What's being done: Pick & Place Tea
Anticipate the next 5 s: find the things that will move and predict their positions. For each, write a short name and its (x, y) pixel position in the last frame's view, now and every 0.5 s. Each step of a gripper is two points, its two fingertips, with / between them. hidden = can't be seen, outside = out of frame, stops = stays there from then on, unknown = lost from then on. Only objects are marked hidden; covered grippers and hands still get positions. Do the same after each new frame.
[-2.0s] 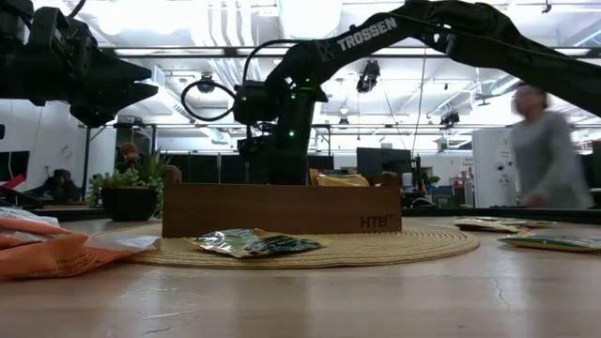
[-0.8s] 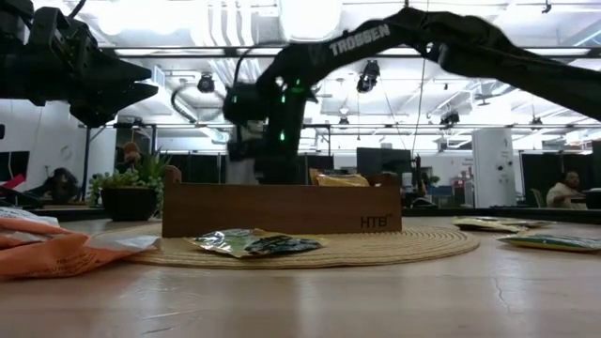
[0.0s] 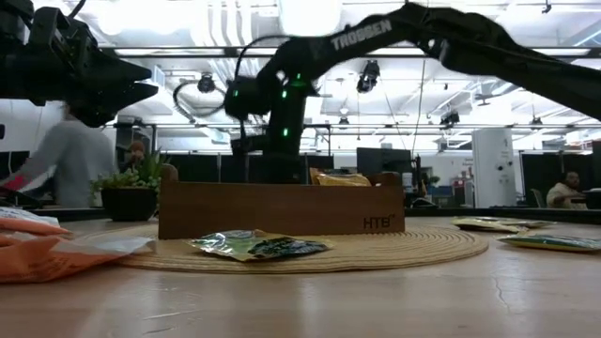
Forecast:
red and yellow tea packet: hidden (266, 157) (300, 130) (325, 123) (339, 135) (349, 146) (346, 159) (343, 172) stops
robot's right gripper: (273, 209)/(273, 209) (261, 155)/(261, 155) (285, 138)/(285, 138) (346, 121)/(346, 121) (332, 128)/(332, 128) (338, 148)/(338, 147) (337, 155)/(337, 151) (332, 154)/(333, 143) (345, 155)/(342, 144) (336, 163)/(335, 155) (305, 167)/(303, 156)

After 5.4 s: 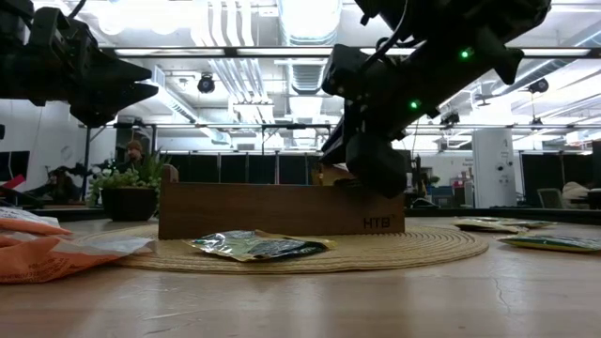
red and yellow tea packet: (346, 177) (348, 178) (351, 179) (336, 182) (348, 186) (354, 186) (359, 187) stops
wooden tea box: (282, 209) (282, 209) (282, 209) (273, 209) (289, 209) (297, 209) stops
round woven placemat: (286, 246) (286, 246) (286, 246) (286, 246) (302, 245) (312, 247) stops
green foil tea packet: (258, 246) (258, 246) (258, 246) (258, 246) (272, 245) (273, 246) stops
robot's right gripper: (322, 160)/(323, 152) (326, 131)/(327, 124) (363, 156)/(363, 156) (349, 201)/(349, 201) (370, 197)/(370, 197) (368, 204)/(368, 204) (367, 201)/(367, 201) (363, 192)/(363, 192) (364, 113)/(364, 113) (383, 11)/(383, 11) outside

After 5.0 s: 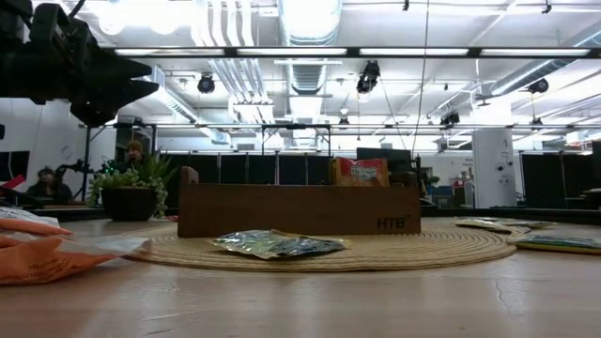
robot's left gripper: (149, 98)/(144, 85) (149, 99)/(144, 83) (148, 63)/(142, 44) (145, 51)/(139, 31) (150, 72)/(148, 53) (157, 74)/(156, 56) (176, 91)/(180, 76) (180, 125)/(191, 119) (179, 136)/(192, 132) (182, 169)/(196, 167) (179, 205)/(194, 208)
robot's right gripper: outside outside outside outside (482, 29)/(482, 29) (471, 60)/(471, 60) (468, 98)/(468, 98) (467, 85)/(467, 86) (464, 99)/(464, 99) stops

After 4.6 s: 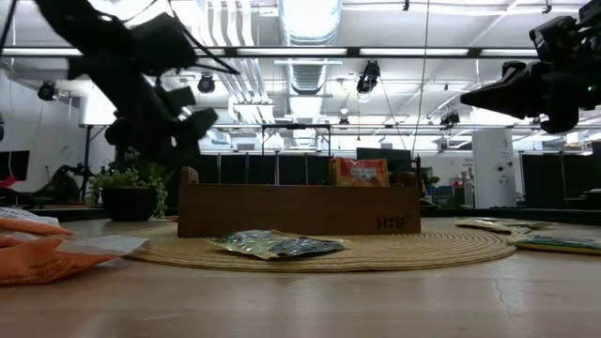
gold-edged tea packet: (178, 219) (178, 219) (178, 219) hidden (224, 131) (229, 93) (232, 66) (241, 57) (257, 46) (280, 48) (281, 48)
robot's left gripper: (186, 172)/(201, 170) (177, 211)/(191, 214) (180, 230)/(194, 233) (192, 233)/(192, 233) (213, 143)/(213, 143) (210, 95)/(210, 95) (213, 70)/(213, 70) (226, 61)/(226, 61) (240, 49)/(240, 49) (259, 53)/(259, 53) (259, 53)/(259, 53)
robot's right gripper: (461, 102)/(461, 102) (461, 102)/(461, 102) (461, 102)/(461, 102) (461, 102)/(461, 102) (461, 102)/(461, 102) (461, 102)/(461, 102) (461, 98)/(461, 97) outside outside (409, 10)/(409, 11) (331, 3)/(337, 16)

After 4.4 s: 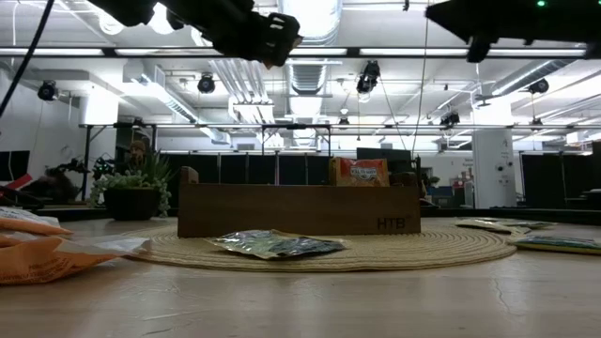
gold-edged tea packet: (280, 48) (280, 48) (281, 47) (282, 47) hidden hidden (350, 76) (366, 112) (368, 143) (368, 171) (365, 187)
robot's left gripper: (258, 53)/(258, 53) (259, 53)/(259, 53) (259, 53)/(259, 53) (259, 52)/(261, 52) (261, 53)/(264, 54) (244, 42)/(260, 50) (227, 19)/(243, 26) (224, 26)/(239, 34) (227, 32)/(240, 43) stops
robot's right gripper: (423, 14)/(423, 14) (346, 0)/(350, 11) (283, 27)/(294, 46) (274, 41)/(274, 42) (274, 40)/(275, 40) (287, 27)/(287, 27) (354, 75)/(354, 75) (362, 113)/(362, 113) (363, 141)/(363, 141) (356, 162)/(355, 161) (358, 160)/(350, 160)

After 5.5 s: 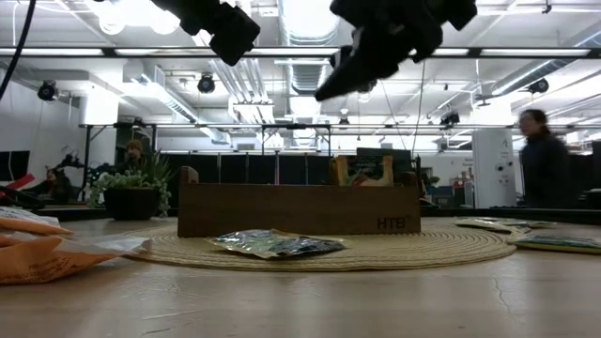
robot's left gripper: (228, 32)/(241, 43) (232, 32)/(244, 42) (233, 32)/(246, 42) (236, 31)/(249, 42) (235, 14)/(247, 18) (209, 2)/outside (196, 8)/outside (188, 23)/(191, 12) (165, 21)/(166, 7) (146, 21)/(145, 6) (133, 28)/(130, 11)
robot's right gripper: (323, 94)/(316, 99) (293, 33)/(290, 40) (284, 4)/(282, 13) (284, 3)/(282, 13) outside/(305, 5) outside outside outside outside outside outside

